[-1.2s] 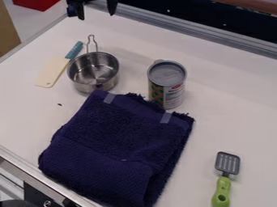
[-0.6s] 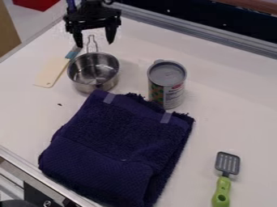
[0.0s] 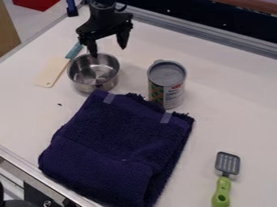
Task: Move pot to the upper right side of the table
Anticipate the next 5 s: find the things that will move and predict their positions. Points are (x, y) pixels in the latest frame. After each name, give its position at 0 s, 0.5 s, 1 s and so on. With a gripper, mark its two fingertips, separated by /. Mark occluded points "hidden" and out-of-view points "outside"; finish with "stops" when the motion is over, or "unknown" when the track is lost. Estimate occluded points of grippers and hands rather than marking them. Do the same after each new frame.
small steel pot: (93, 71) (93, 71) (93, 71) (93, 71) (93, 70) (93, 63) (91, 32) (109, 25) (141, 35) (172, 37) (193, 42)
black robot gripper: (95, 57)/(123, 49) (100, 61)/(126, 52) (105, 66)/(130, 56) (108, 70)/(130, 61) (112, 69)/(125, 63) (114, 62)/(119, 59) (110, 31)/(114, 29) (124, 24)/(128, 21) (151, 34)/(154, 30) (178, 31)/(182, 27) (197, 33)/(200, 28)

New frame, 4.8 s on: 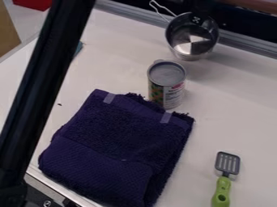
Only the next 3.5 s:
small steel pot: (191, 35) (200, 52) (220, 64) (219, 67) (213, 73) (207, 77) stops
tin can with gray lid: (167, 84) (167, 84) (166, 85) (165, 85) (164, 85) (162, 86) stops
black robot gripper: (195, 25)/(198, 21) (204, 43)/(208, 38) (225, 53)/(228, 48) (224, 57)/(230, 50) (218, 63)/(227, 54) (212, 65)/(224, 54) (211, 51)/(221, 42) (176, 39)/(184, 31)

